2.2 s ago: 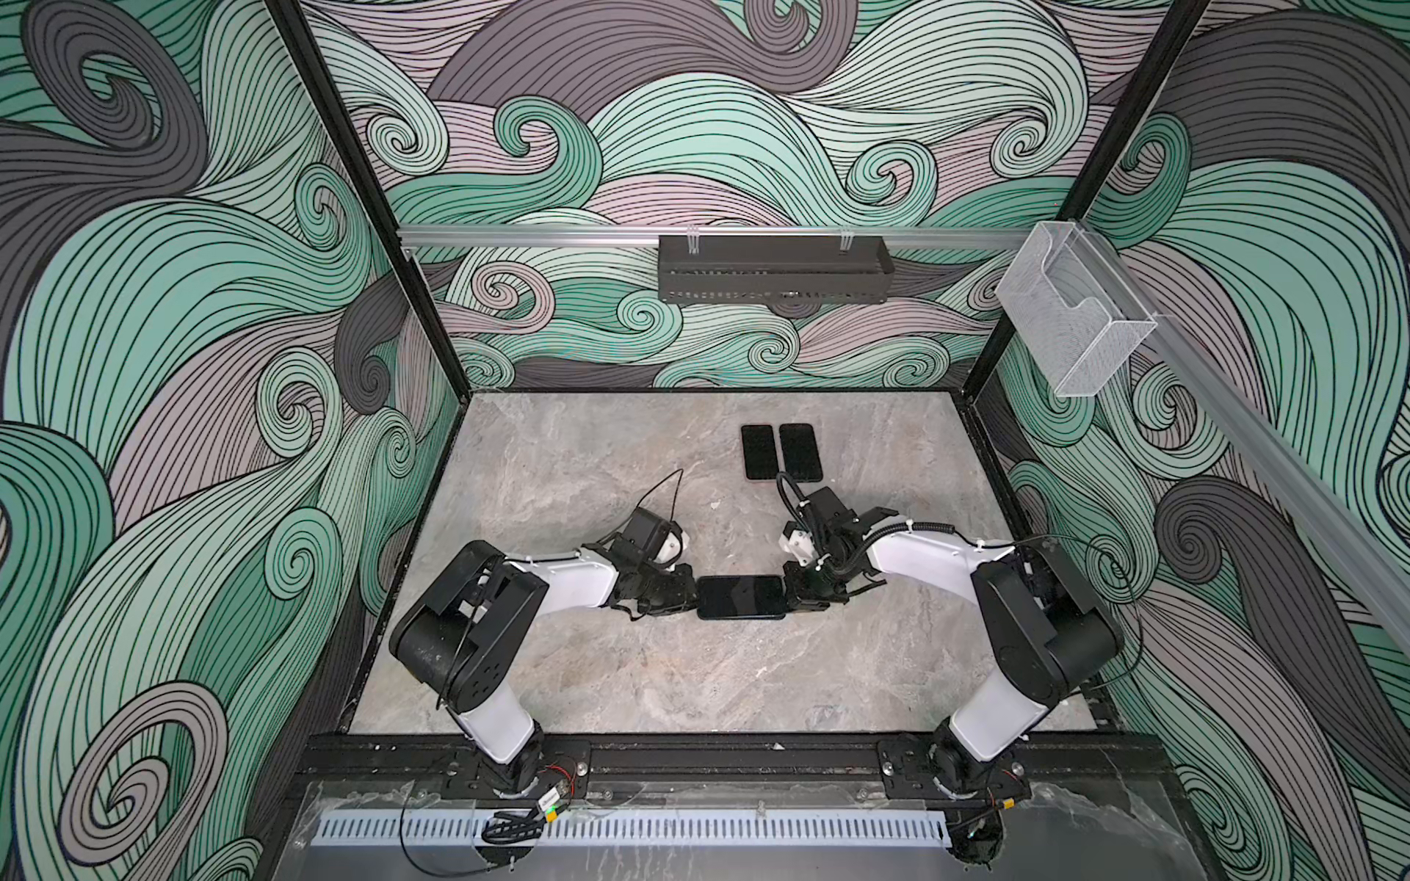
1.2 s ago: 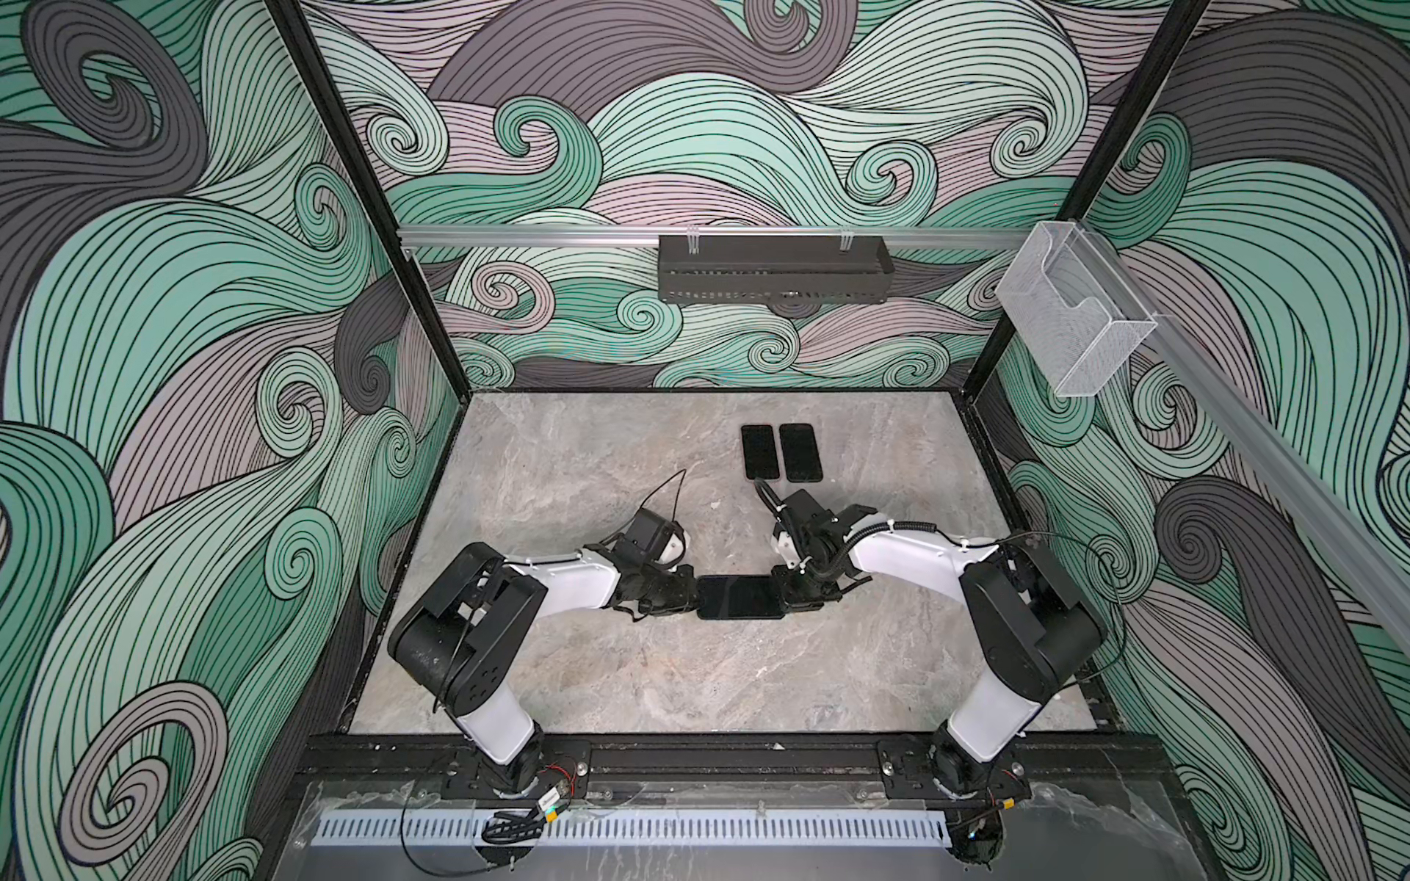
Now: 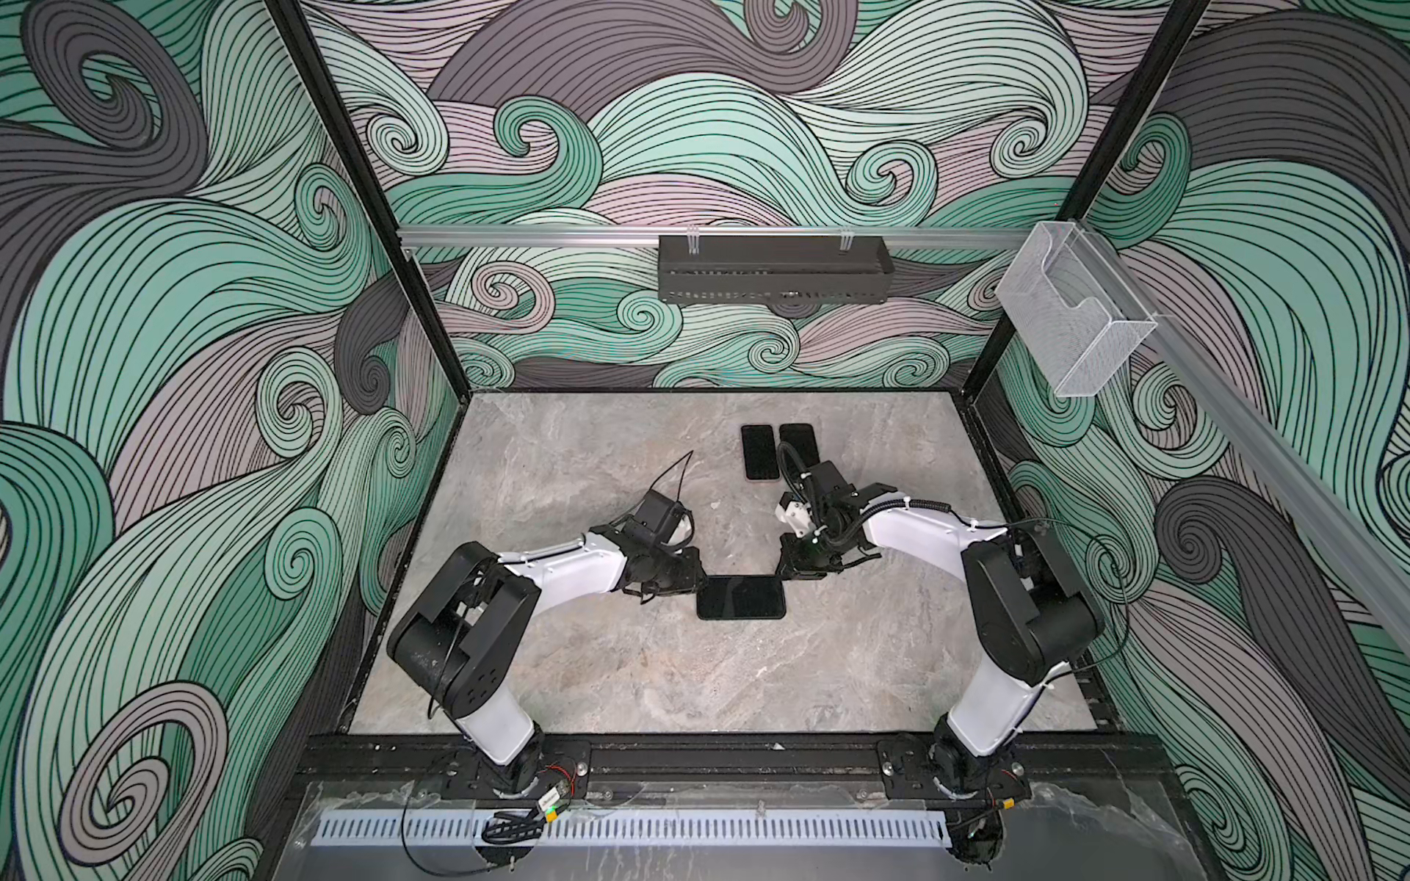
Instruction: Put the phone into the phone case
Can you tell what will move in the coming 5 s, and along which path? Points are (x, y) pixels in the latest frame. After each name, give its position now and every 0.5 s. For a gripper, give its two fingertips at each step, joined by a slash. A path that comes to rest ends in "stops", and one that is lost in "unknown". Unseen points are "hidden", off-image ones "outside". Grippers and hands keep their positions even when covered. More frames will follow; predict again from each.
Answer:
robot's left gripper: (694, 584)/(707, 582) (693, 588)/(703, 587) (695, 590)/(703, 590) (696, 594)/(703, 594) (697, 594)/(701, 593) (696, 594)/(700, 593) (695, 594)/(700, 593) (694, 594)/(698, 593) (693, 594)/(698, 593) (692, 593)/(696, 592) (675, 603)/(685, 602)

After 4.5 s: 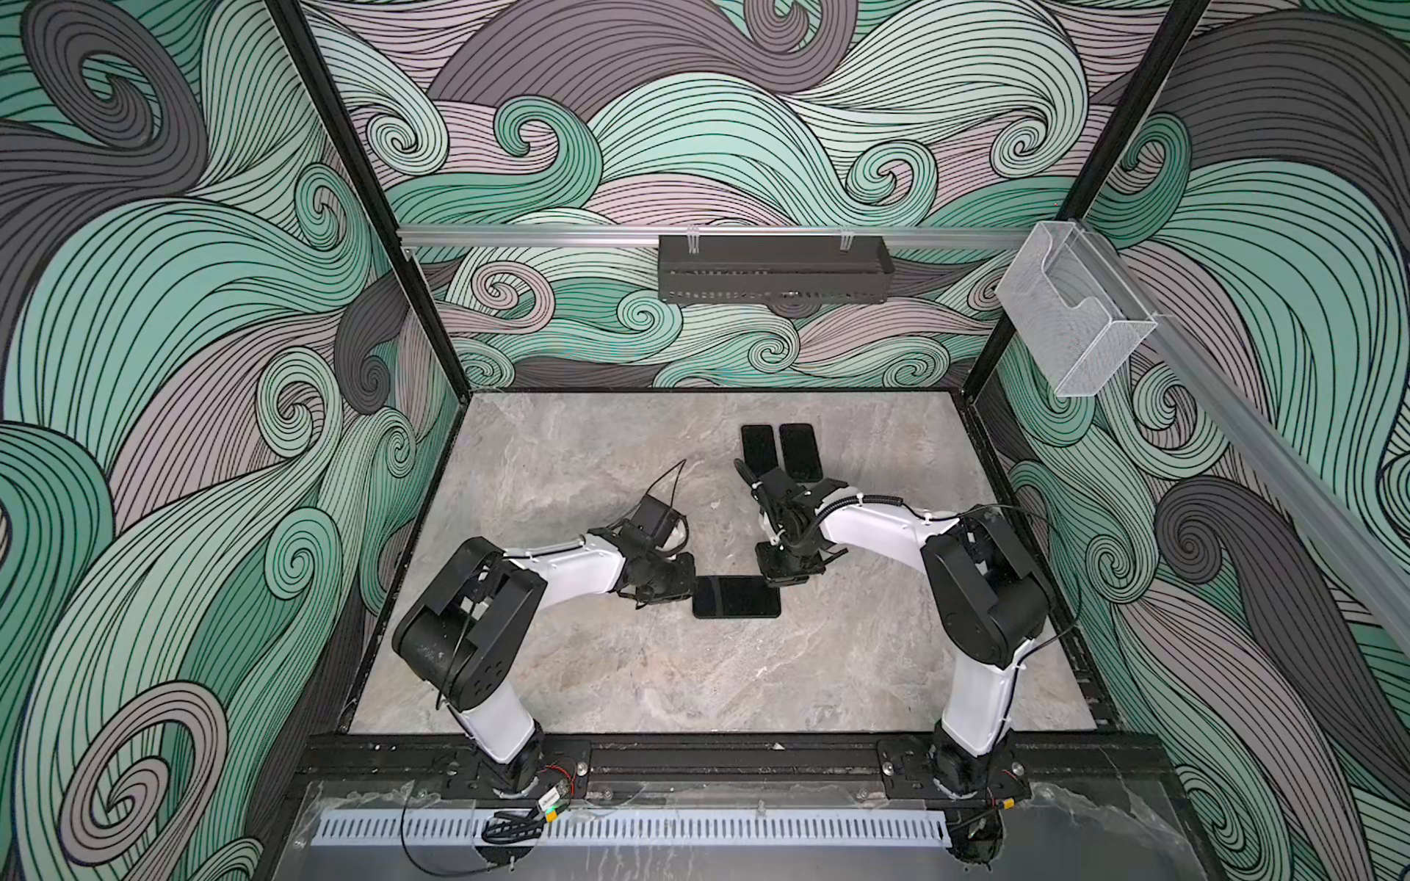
black phone in case: (736, 597) (736, 597) (736, 597) (736, 597) (736, 597) (736, 597) (736, 597) (738, 599) (758, 548) (808, 477) (836, 453)
robot's left gripper: (692, 593)/(696, 592) (675, 603)/(685, 602) (635, 605)/(674, 598) (583, 610)/(637, 594) (556, 613)/(610, 595) (554, 616)/(608, 598) (554, 616)/(608, 598) (552, 615)/(607, 597) (556, 598)/(612, 584) (562, 571)/(619, 562) (564, 561)/(622, 556)
robot's right gripper: (774, 591)/(780, 590) (766, 592)/(781, 587) (749, 601)/(775, 573) (742, 608)/(752, 565) (738, 615)/(745, 568) (741, 626)/(746, 579) (740, 620)/(744, 580) (740, 618)/(751, 581) (745, 562)/(774, 541) (796, 477)/(832, 471) (821, 454)/(857, 453)

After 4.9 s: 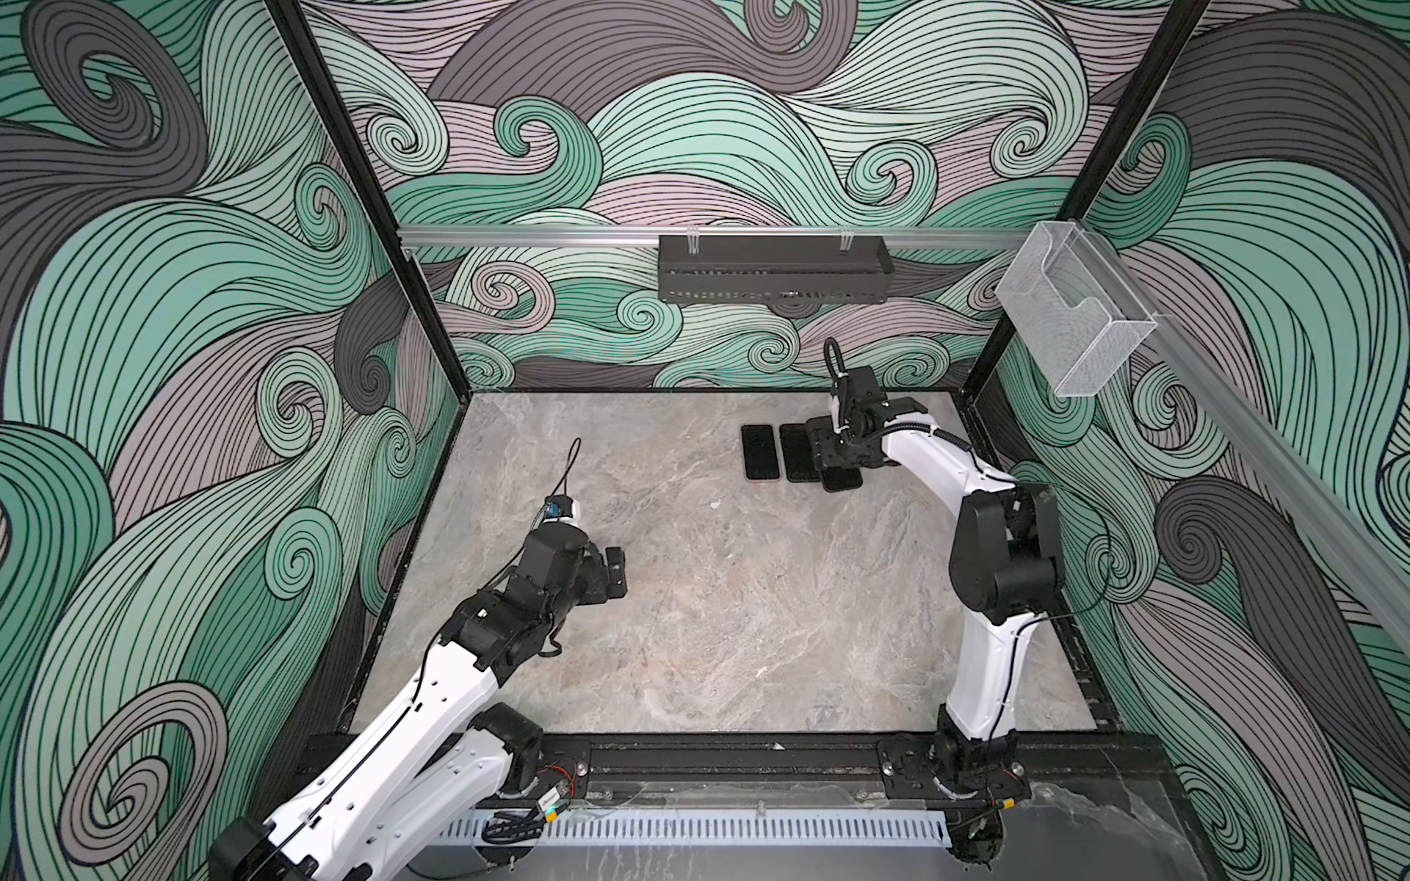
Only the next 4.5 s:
robot's left gripper: (564, 561)/(622, 555) (562, 562)/(620, 557) (562, 562)/(620, 558) (560, 564)/(619, 560) (553, 567)/(612, 560) (536, 567)/(595, 555) (499, 543)/(558, 528) (482, 530)/(538, 514) (484, 530)/(539, 515) (493, 517)/(546, 503)
robot's right gripper: (818, 458)/(854, 456) (827, 448)/(862, 448) (827, 452)/(861, 453) (827, 454)/(860, 455) (828, 456)/(863, 458) (823, 454)/(868, 459) (836, 438)/(884, 443) (864, 474)/(918, 474) (884, 516)/(940, 518) (887, 506)/(943, 511)

